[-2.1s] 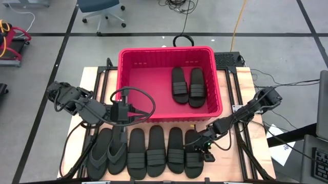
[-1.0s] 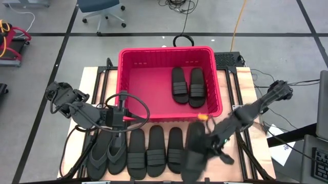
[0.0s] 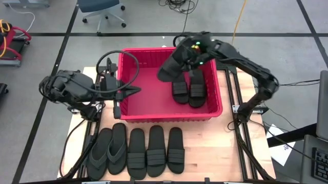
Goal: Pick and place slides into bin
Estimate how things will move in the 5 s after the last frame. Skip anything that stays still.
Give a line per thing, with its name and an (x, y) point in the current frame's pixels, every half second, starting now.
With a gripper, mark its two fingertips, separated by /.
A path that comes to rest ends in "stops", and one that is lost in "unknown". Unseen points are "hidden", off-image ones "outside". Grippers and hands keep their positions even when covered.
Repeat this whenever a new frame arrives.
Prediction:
black slide sandal: (176, 60) (166, 79) (163, 85) (163, 85) (163, 85) (161, 83) (161, 82) (162, 81) (163, 82) (163, 84) (163, 86)
robot's left gripper: (140, 89)/(140, 90) (135, 85)/(135, 86) (127, 77)/(127, 77) (127, 79)/(127, 79) (127, 79)/(127, 79) (127, 80)/(127, 81) (127, 83)/(127, 83) stops
robot's right gripper: (176, 71)/(176, 71) (169, 89)/(169, 89) (165, 93)/(165, 93) (167, 93)/(167, 93) (168, 92)/(168, 91) (165, 89)/(164, 87) (165, 88)/(164, 86) (167, 91)/(167, 91) (169, 94)/(169, 94) (165, 93)/(165, 92) (165, 94)/(164, 93)

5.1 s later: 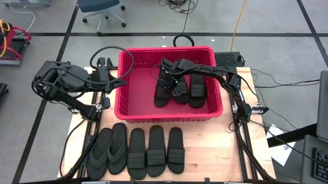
robot's right gripper: (166, 94)/(164, 91) (163, 90)/(161, 84) (165, 95)/(163, 91) (164, 105)/(164, 104) (163, 105)/(163, 105) (162, 97)/(162, 97) (159, 101)/(159, 101) (155, 70)/(155, 68) (166, 77)/(165, 72) (165, 84)/(165, 79) (169, 88)/(168, 84)

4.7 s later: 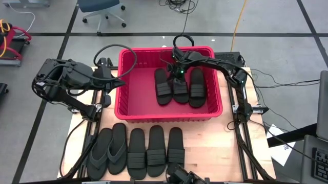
robot's left gripper: (126, 83)/(126, 84) (126, 83)/(126, 84) (126, 83)/(126, 84) (126, 84)/(126, 84) (128, 84)/(128, 85) (144, 83)/(144, 83) (156, 86)/(156, 86) (152, 89)/(152, 89) (152, 96)/(152, 96) (157, 98)/(157, 98) (151, 89)/(151, 89)
robot's right gripper: (168, 85)/(167, 80) (169, 90)/(168, 86) (168, 84)/(167, 80) (155, 86)/(155, 86) (154, 82)/(154, 82) (160, 74)/(160, 74) (166, 79)/(166, 79) (170, 76)/(170, 76) (172, 74)/(172, 74) (178, 72)/(178, 72) (182, 77)/(182, 77)

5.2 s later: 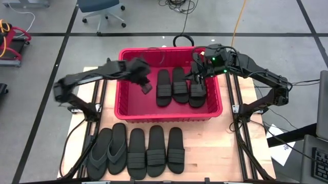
black slide sandal: (176, 150) (176, 150) (176, 150) (176, 150) (176, 150) (176, 150) (176, 150) (176, 151) (178, 159) (155, 133) (150, 92)
robot's left gripper: (151, 82)/(151, 82) (147, 102)/(147, 102) (153, 134)/(153, 134) (173, 137)/(173, 139) (177, 149)/(176, 154) (177, 148)/(175, 154) (174, 149)/(173, 155) (174, 154)/(173, 157) (175, 169)/(175, 169) (149, 140)/(149, 140) (145, 98)/(145, 98)
robot's right gripper: (183, 79)/(183, 79) (177, 80)/(177, 80) (176, 93)/(176, 93) (196, 108)/(196, 108) (210, 118)/(210, 118) (206, 125)/(206, 125) (206, 124)/(206, 123) (206, 123)/(206, 123) (208, 123)/(208, 123) (207, 123)/(207, 122) (197, 117)/(197, 117)

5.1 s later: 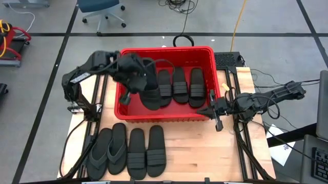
black slide sandal: (149, 84) (165, 77) (154, 79) (143, 81) (144, 85) (147, 88) stops
robot's left gripper: (145, 94)/(145, 94) (160, 83)/(160, 83) (144, 84)/(144, 84) (137, 88)/(137, 88) (142, 92)/(142, 92) (145, 91)/(145, 91) (145, 87)/(145, 87) (146, 87)/(146, 88) (146, 82)/(145, 87) (150, 63)/(148, 71) (143, 79)/(143, 79)
robot's right gripper: (196, 112)/(196, 112) (199, 104)/(199, 104) (211, 85)/(211, 85) (209, 81)/(209, 81) (209, 79)/(209, 79) (207, 79)/(207, 79) (207, 80)/(207, 80) (207, 80)/(207, 80) (207, 80)/(207, 80) (206, 81)/(206, 81) (205, 90)/(205, 90)

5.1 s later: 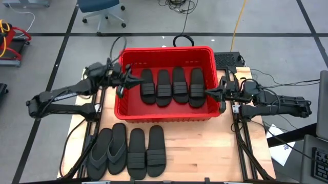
large black slide sandal: (156, 151) (156, 151) (156, 151) (156, 151) (156, 151) (156, 151) (156, 151) (160, 148) (165, 145) (189, 90) (200, 78)
robot's left gripper: (142, 81)/(142, 81) (126, 97)/(126, 97) (124, 105)/(124, 105) (125, 104)/(125, 104) (126, 99)/(126, 100) (125, 102)/(125, 103) (124, 104)/(124, 104) (124, 104)/(124, 104) (124, 104)/(124, 104) (125, 103)/(124, 104) (125, 92)/(125, 93)
robot's right gripper: (205, 91)/(205, 91) (196, 99)/(196, 99) (164, 117)/(164, 117) (167, 140)/(166, 137) (162, 148)/(161, 143) (157, 154)/(156, 148) (160, 157)/(159, 151) (161, 158)/(161, 157) (170, 153)/(170, 153) (199, 87)/(199, 87) (204, 83)/(203, 83)

